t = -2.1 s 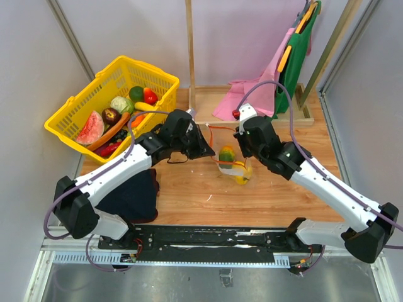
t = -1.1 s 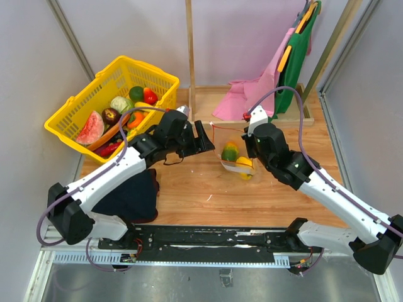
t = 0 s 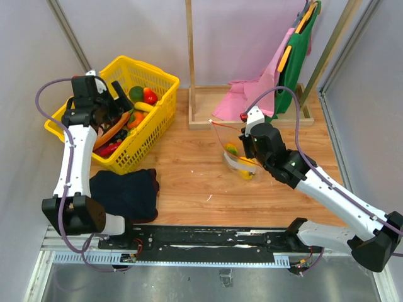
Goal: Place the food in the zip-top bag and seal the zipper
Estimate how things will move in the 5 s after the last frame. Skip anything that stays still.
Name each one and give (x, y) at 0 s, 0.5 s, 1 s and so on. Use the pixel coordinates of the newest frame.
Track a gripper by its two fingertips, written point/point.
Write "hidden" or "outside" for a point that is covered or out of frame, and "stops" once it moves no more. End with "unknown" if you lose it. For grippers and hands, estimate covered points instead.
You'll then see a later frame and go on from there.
clear zip-top bag with orange zipper: (236, 151) (236, 152) (236, 152) (235, 152) (234, 152) (232, 154) (231, 155) stops
green-orange mango: (231, 151) (231, 151) (231, 151) (230, 151) (229, 152) (226, 154) (223, 157) stops
yellow bell pepper: (246, 168) (246, 168) (246, 168) (245, 168) (244, 168) (242, 169) stops
bumpy green custard apple: (131, 134) (131, 134) hidden hidden (127, 128) (134, 126) (157, 124) (193, 126) (215, 133) (221, 141) (230, 166)
robot's left gripper: (113, 115)/(133, 104) (120, 136)/(137, 124) (132, 144)/(146, 133) (132, 142)/(145, 132) (122, 131)/(137, 121) (123, 122)/(138, 114) (149, 118)/(165, 115) (188, 123)/(203, 127) (215, 129)/(230, 137) (218, 140)/(233, 149) (218, 143)/(236, 153)
robot's right gripper: (245, 140)/(245, 140) (243, 140)/(243, 140) (242, 141)/(242, 141) (240, 141)/(240, 141) (240, 140)/(240, 140) (242, 138)/(242, 138) (241, 138)/(241, 138) (239, 138)/(239, 138) (237, 139)/(237, 139) stops

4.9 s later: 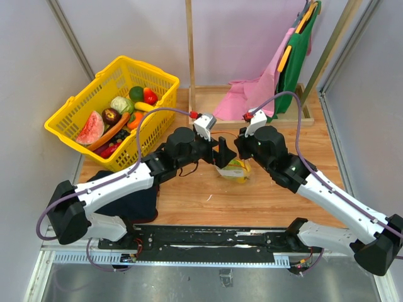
robot's left gripper: (219, 143)/(236, 153) (212, 141)/(231, 151) (181, 126)/(205, 131) (133, 113)/(156, 109) (111, 117)/(132, 108) (96, 115)/(115, 105) (102, 122)/(119, 114) (103, 120)/(118, 113) (97, 103)/(114, 95) (118, 100)/(135, 94) (152, 105)/(169, 105)

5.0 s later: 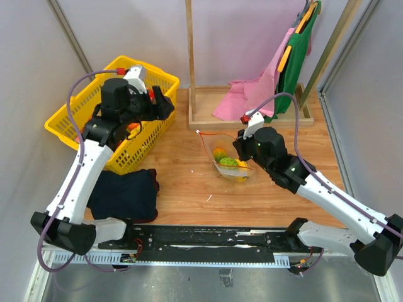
green-orange mango: (220, 156) (220, 157) (221, 158) (221, 158) (222, 158) (222, 158) (223, 158) (217, 159) (210, 160) (220, 160) (229, 159)
yellow bell pepper: (240, 171) (240, 171) (241, 172) (241, 172) (241, 172) (241, 172) (241, 172) (233, 174) (225, 176) (237, 173) (248, 170)
bumpy green custard apple: (228, 165) (227, 167) (227, 167) (227, 168) (227, 168) (227, 168) (227, 167) (224, 165) (220, 162) (228, 164) (236, 166)
dark purple fruit: hidden (207, 125) (225, 143) hidden hidden hidden (217, 151) (216, 148) (214, 144) (218, 148) (222, 151)
robot's left gripper: (155, 106)/(172, 106) (200, 125)/(214, 132) (218, 142)/(232, 152) (212, 149)/(228, 156) (206, 144)/(225, 151) (203, 145)/(224, 151) (192, 152)/(209, 154) (206, 152)/(206, 152) (211, 143)/(211, 143) (207, 142)/(214, 143) (176, 124)/(197, 125)
robot's right gripper: (234, 142)/(234, 142) (234, 142)/(234, 142) (234, 142)/(234, 142) (234, 142)/(234, 142) (233, 143)/(233, 143) (232, 143)/(232, 143) (231, 144)/(231, 144) (233, 143)/(233, 143) (243, 140)/(243, 140) stops

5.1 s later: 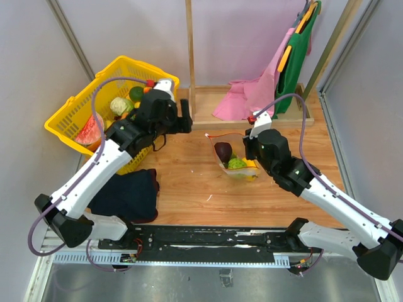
clear zip-top bag with orange zipper: (234, 155) (233, 156) (231, 157) (230, 158) (228, 159) stops
dark purple fruit: (223, 152) (222, 153) (220, 155) (218, 156) (218, 157) stops
robot's left gripper: (170, 121)/(192, 121) (125, 107)/(146, 101) (127, 112)/(145, 104) (133, 118)/(149, 111) (137, 117)/(150, 112) (138, 108)/(144, 106) (128, 125)/(143, 118) (129, 130)/(145, 122) (130, 130)/(145, 122) (128, 120)/(138, 116) (126, 116)/(136, 111)
robot's right gripper: (244, 140)/(244, 140) (242, 141)/(242, 141) (240, 142)/(240, 142) (237, 143)/(237, 143) (235, 144)/(235, 144) (235, 144)/(235, 144) (234, 145)/(234, 145) stops

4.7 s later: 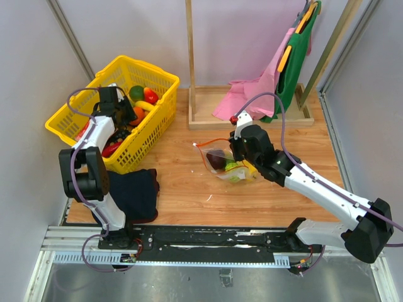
dark purple fruit: (216, 159) (216, 159) (216, 159) (215, 159) (215, 159) (217, 157) (217, 154) stops
orange: (135, 116) (135, 117) (136, 116) (137, 115) (135, 113) (133, 102) (135, 95) (161, 105) (198, 131) (208, 138) (219, 145)
robot's left gripper: (129, 120)/(137, 116) (124, 117)/(139, 110) (131, 127)/(146, 120) (134, 124)/(147, 117) (135, 115)/(145, 110) (130, 104)/(140, 99) (127, 99)/(138, 94) (155, 105)/(166, 104) (196, 132)/(204, 131) (212, 143)/(217, 138) (220, 149)/(225, 142)

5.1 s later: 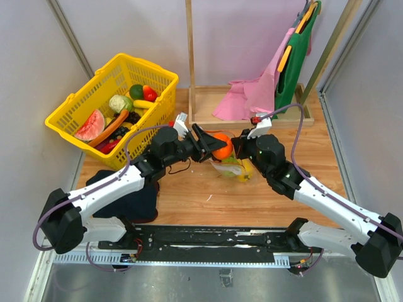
clear zip-top bag with orange zipper: (230, 157) (230, 156) (229, 156) (228, 155) (225, 153) (220, 155) (225, 157) (223, 156) (220, 156) (222, 154) (227, 152)
yellow bell pepper: (244, 171) (245, 169) (246, 168) (242, 169) (231, 173) (217, 177) (230, 177) (225, 178) (219, 178) (222, 177) (232, 175)
bumpy green custard apple: (230, 166) (230, 167) (230, 168) (228, 168) (222, 167) (209, 167) (218, 170) (214, 170) (210, 168) (212, 167) (219, 164)
dark purple fruit: (217, 152) (218, 153) (218, 153) (216, 150) (213, 146) (203, 146) (210, 150) (208, 149) (204, 147) (208, 145) (217, 143)
orange: (220, 146) (226, 149) (232, 152) (231, 151) (229, 150) (222, 153) (228, 156) (226, 156) (222, 156) (225, 155) (233, 153)
robot's left gripper: (220, 150)/(226, 143) (223, 158)/(233, 148) (213, 150)/(228, 143) (199, 155)/(212, 152) (210, 148)/(210, 148) (211, 145)/(212, 145) (213, 149)/(213, 149) (215, 142)/(215, 142) (214, 142)/(214, 142) (209, 142)/(209, 142) (207, 142)/(209, 142)
robot's right gripper: (232, 138)/(232, 138) (231, 138)/(231, 138) (232, 139)/(232, 139) (232, 139)/(232, 139) (235, 141)/(235, 141) (246, 140)/(246, 140) (240, 140)/(243, 139) (237, 138)/(239, 138) (235, 141)/(239, 138) (244, 136)/(244, 136) (247, 134)/(247, 134)

